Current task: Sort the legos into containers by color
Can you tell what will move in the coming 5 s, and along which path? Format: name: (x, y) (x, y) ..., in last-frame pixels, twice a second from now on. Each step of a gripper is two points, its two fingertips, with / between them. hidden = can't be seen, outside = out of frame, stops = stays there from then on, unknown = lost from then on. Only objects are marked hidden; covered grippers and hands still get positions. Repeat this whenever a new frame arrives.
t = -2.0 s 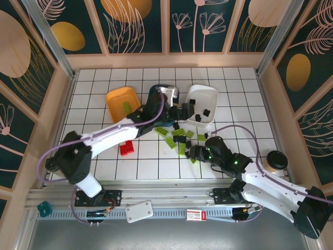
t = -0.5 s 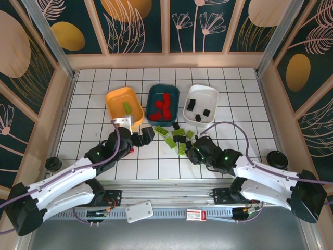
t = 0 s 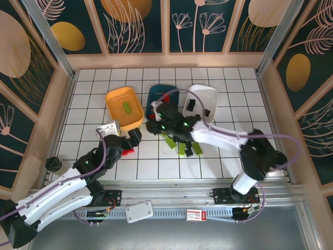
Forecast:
long green lego brick: (197, 149) (197, 149) (197, 149) hidden hidden hidden hidden (137, 107) hidden (119, 120) (119, 120)
robot's left gripper: (119, 133)/(137, 129) (112, 136)/(128, 131) (117, 138)/(133, 133) (124, 137)/(140, 133) (125, 137)/(141, 134) (125, 138)/(141, 134) (123, 138)/(139, 133) (116, 136)/(133, 131) (115, 138)/(131, 133) (123, 137)/(140, 133) (132, 136)/(149, 134)
robot's right gripper: (148, 125)/(152, 124) (126, 111)/(133, 109) (147, 121)/(156, 118) (186, 143)/(198, 143) (195, 147)/(206, 148) (195, 148)/(203, 148) (193, 136)/(198, 136) (136, 112)/(140, 110) (119, 107)/(128, 103) (148, 115)/(159, 112) (181, 140)/(193, 139)

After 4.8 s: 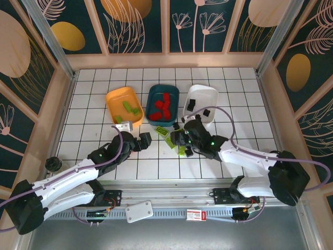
robot's left gripper: (130, 136)/(147, 134) (132, 137)/(149, 135) (133, 137)/(149, 135) (133, 138)/(150, 136) (142, 139)/(157, 139) (177, 143)/(188, 148) (187, 147)/(197, 153) (187, 149)/(196, 155) (187, 149)/(194, 155) (186, 150)/(191, 154) (188, 121)/(193, 123)
robot's right gripper: (173, 134)/(184, 132) (186, 144)/(196, 144) (187, 144)/(193, 144) (193, 123)/(196, 123) (189, 107)/(199, 109) (201, 113)/(212, 115) (211, 120)/(222, 124) stops

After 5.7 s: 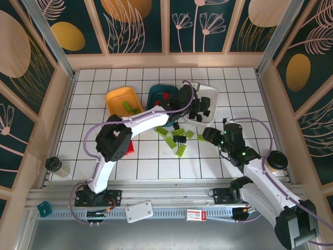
long green lego brick: (181, 151) (181, 151) hidden hidden hidden hidden (131, 119) stops
robot's left gripper: (193, 98)/(207, 100) (166, 112)/(182, 114) (144, 128)/(158, 128) (136, 131)/(151, 130) (122, 133)/(138, 129) (116, 136)/(132, 131) (118, 139)/(134, 134) (123, 139)/(138, 134) stops
robot's right gripper: (206, 130)/(216, 134) (182, 150)/(194, 151) (175, 149)/(187, 149) (181, 149)/(186, 149) (178, 139)/(182, 138) (131, 110)/(134, 109) (124, 108)/(134, 105) (160, 128)/(171, 126) (171, 147)/(182, 144) (167, 144)/(177, 140) (166, 146)/(172, 143)

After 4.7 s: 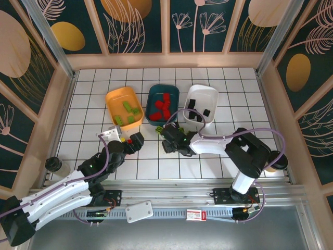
long green lego brick: hidden hidden (139, 116) (136, 116) (129, 116) stops
robot's left gripper: (124, 138)/(140, 133) (124, 138)/(139, 133) (117, 138)/(133, 133) (114, 138)/(130, 133) (123, 138)/(140, 134) (160, 136)/(173, 138) (171, 132)/(183, 134) (172, 132)/(179, 133) (169, 136)/(175, 137) (174, 130)/(179, 131) (191, 109)/(196, 110)
robot's right gripper: (167, 145)/(176, 141) (166, 146)/(171, 144) (153, 136)/(157, 134) (128, 109)/(132, 107) (139, 113)/(150, 109) (188, 123)/(199, 123) (196, 127)/(207, 128) (197, 127)/(208, 128) (197, 128)/(208, 129) (199, 128)/(210, 129) (201, 128)/(212, 130)

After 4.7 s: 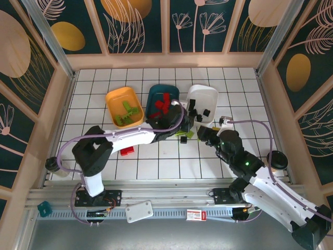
small black lego brick: (184, 140) (184, 140) (184, 140) hidden hidden hidden hidden hidden (193, 108) stops
small green lego brick: (189, 134) (189, 134) (189, 134) hidden hidden (189, 134) (189, 134) (189, 134) (189, 134) (187, 135) (182, 136)
robot's left gripper: (185, 119)/(190, 120) (192, 107)/(201, 108) (180, 101)/(195, 102) (148, 129)/(163, 129) (135, 137)/(149, 135) (131, 138)/(145, 136) (130, 140)/(144, 137) stops
robot's right gripper: (201, 126)/(212, 128) (198, 134)/(209, 135) (186, 145)/(198, 145) (180, 142)/(191, 142) (181, 140)/(186, 140) (185, 124)/(189, 124) (192, 105)/(201, 108) (192, 117)/(202, 119) (205, 136)/(210, 138) (198, 138)/(202, 139) (175, 152)/(182, 151)

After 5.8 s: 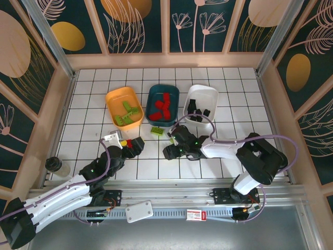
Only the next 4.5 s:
robot's left gripper: (126, 141)/(141, 138) (126, 141)/(140, 138) (126, 142)/(141, 138) (120, 136)/(135, 131) (115, 137)/(130, 132) (121, 139)/(138, 135) (126, 138)/(142, 135) (125, 139)/(142, 135) (124, 139)/(140, 135) (116, 139)/(132, 134)
robot's right gripper: (166, 153)/(177, 148) (166, 160)/(174, 155) (167, 158)/(171, 156) (148, 127)/(152, 125) (124, 107)/(133, 103) (148, 114)/(159, 111) (169, 138)/(182, 136) (171, 138)/(182, 137) (172, 139)/(179, 137) (138, 118)/(144, 115)

